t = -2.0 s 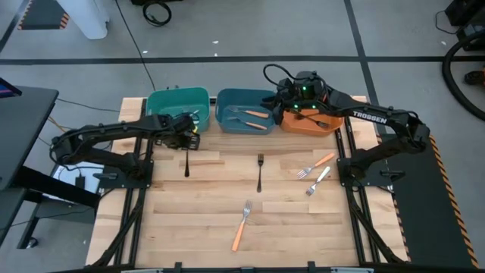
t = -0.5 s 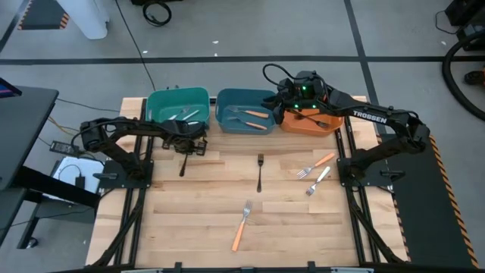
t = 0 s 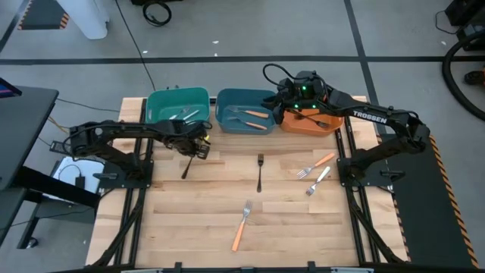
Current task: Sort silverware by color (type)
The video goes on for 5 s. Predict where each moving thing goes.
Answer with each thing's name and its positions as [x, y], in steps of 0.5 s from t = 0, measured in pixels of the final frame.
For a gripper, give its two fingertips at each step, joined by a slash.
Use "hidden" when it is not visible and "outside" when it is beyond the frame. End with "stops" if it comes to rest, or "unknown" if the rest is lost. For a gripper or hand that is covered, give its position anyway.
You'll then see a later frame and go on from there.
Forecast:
black fork: [191, 160] [199, 154] [216, 129] [221, 122] [226, 117] [228, 118] [229, 118] [230, 118] [243, 114] [279, 110] [306, 113]
robot's left gripper: [194, 154]/[194, 154] [202, 147]/[202, 147] [219, 124]/[219, 124] [227, 114]/[228, 114] [229, 113]/[229, 113] [231, 115]/[231, 116] [233, 115]/[233, 116] [234, 115]/[234, 115] [233, 112]/[235, 114] [230, 103]/[233, 105] [230, 103]/[233, 106]
robot's right gripper: [261, 105]/[263, 101] [259, 108]/[261, 105] [252, 113]/[254, 109] [236, 103]/[238, 100] [233, 103]/[235, 99] [234, 101]/[238, 98] [235, 103]/[238, 100] [237, 102]/[237, 101] [242, 96]/[242, 96] [282, 88]/[283, 88] [311, 97]/[312, 97]

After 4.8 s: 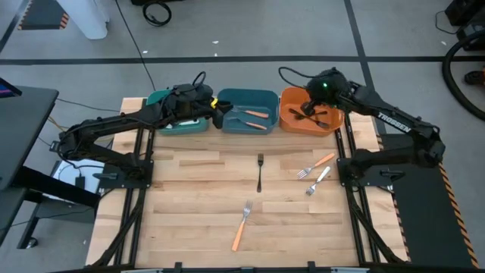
robot's right gripper: [308, 92]/[309, 92] [307, 103]/[308, 101] [317, 112]/[318, 109] [323, 157]/[322, 153] [314, 164]/[313, 160] [316, 170]/[313, 165] [316, 169]/[313, 164] [308, 170]/[306, 165] [312, 172]/[309, 167] [307, 167]/[307, 166] [284, 147]/[283, 147]

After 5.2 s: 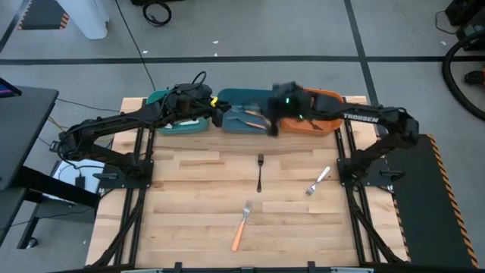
robot's right gripper: [258, 114]/[258, 113] [249, 103]/[249, 103] [251, 107]/[252, 103] [252, 96]/[255, 91] [271, 110]/[274, 105] [308, 158]/[311, 154] [319, 175]/[325, 173] [314, 173]/[320, 175] [317, 177]/[322, 180] [314, 183]/[319, 186] [314, 183]/[319, 185]

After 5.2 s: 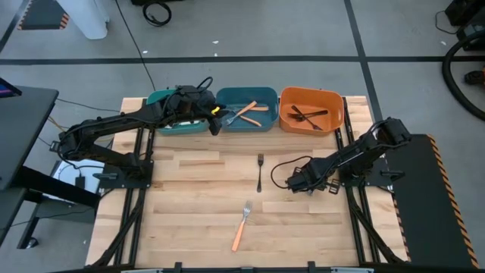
white-handled fork: [318, 180] [314, 177] [309, 174] [273, 129] [253, 107] [252, 102] [253, 105] [257, 96] [254, 101] [252, 106] [249, 107]
robot's left gripper: [226, 107]/[228, 111] [226, 107]/[228, 111] [226, 106]/[229, 111] [233, 109]/[235, 112] [239, 102]/[240, 104] [250, 104]/[250, 106] [250, 98]/[250, 100] [249, 98]/[250, 100] [250, 101]/[251, 103] [251, 104]/[251, 106] [251, 107]/[251, 109]
robot's right gripper: [313, 183]/[317, 184] [313, 184]/[313, 184] [303, 177]/[304, 177] [269, 138]/[269, 138] [254, 111]/[254, 111] [252, 109]/[252, 109] [250, 114]/[250, 114] [253, 106]/[253, 106] [252, 109]/[252, 109] [249, 115]/[249, 115] [246, 117]/[246, 117]

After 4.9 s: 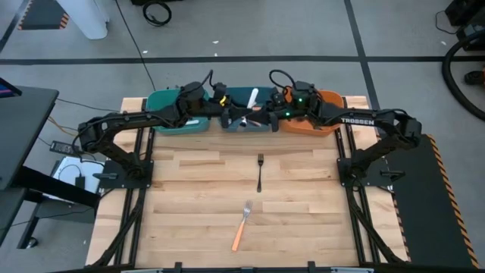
white-handled fork: [249, 108] [249, 105] [218, 91] [189, 105] [184, 112] [184, 115] hidden hidden hidden hidden hidden
robot's left gripper: [251, 107]/[252, 110] [251, 107]/[251, 107] [227, 91]/[227, 92] [185, 106]/[187, 107] [186, 110]/[189, 113] [191, 125]/[193, 127] [193, 140]/[196, 143] [212, 142]/[213, 146] [215, 141]/[216, 146] stops
robot's right gripper: [246, 118]/[246, 118] [246, 116]/[246, 116] [252, 117]/[252, 116] [253, 116]/[253, 114] [253, 117]/[253, 116] [250, 124]/[251, 122] [259, 135]/[263, 134] [257, 149]/[261, 149] [256, 168]/[260, 168] [258, 169]/[262, 169] [264, 167]/[267, 166]

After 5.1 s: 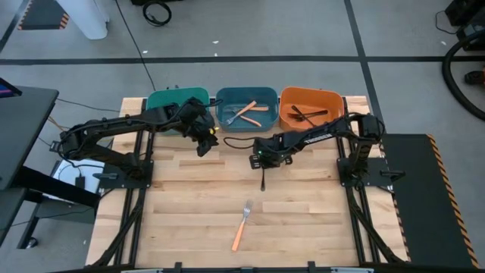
black fork: [263, 172] [267, 171] [273, 171] [277, 158] [298, 123] [306, 116] stops
robot's left gripper: [217, 140]/[218, 144] [218, 139]/[219, 143] [218, 139]/[219, 143] [218, 139]/[219, 143] [224, 143]/[225, 147] [231, 154]/[231, 158] [233, 166]/[234, 169] [234, 191]/[236, 194] [232, 206]/[233, 209] [237, 217]/[239, 220] [241, 220]/[243, 224]
robot's right gripper: [265, 167]/[268, 166] [268, 167]/[270, 167] [270, 168]/[270, 168] [269, 160]/[269, 160] [300, 112]/[300, 112] [314, 106]/[315, 104] [318, 105]/[320, 101] [321, 108]/[324, 105] [307, 130]/[311, 128] [293, 146]/[296, 144] [273, 160]/[275, 157]

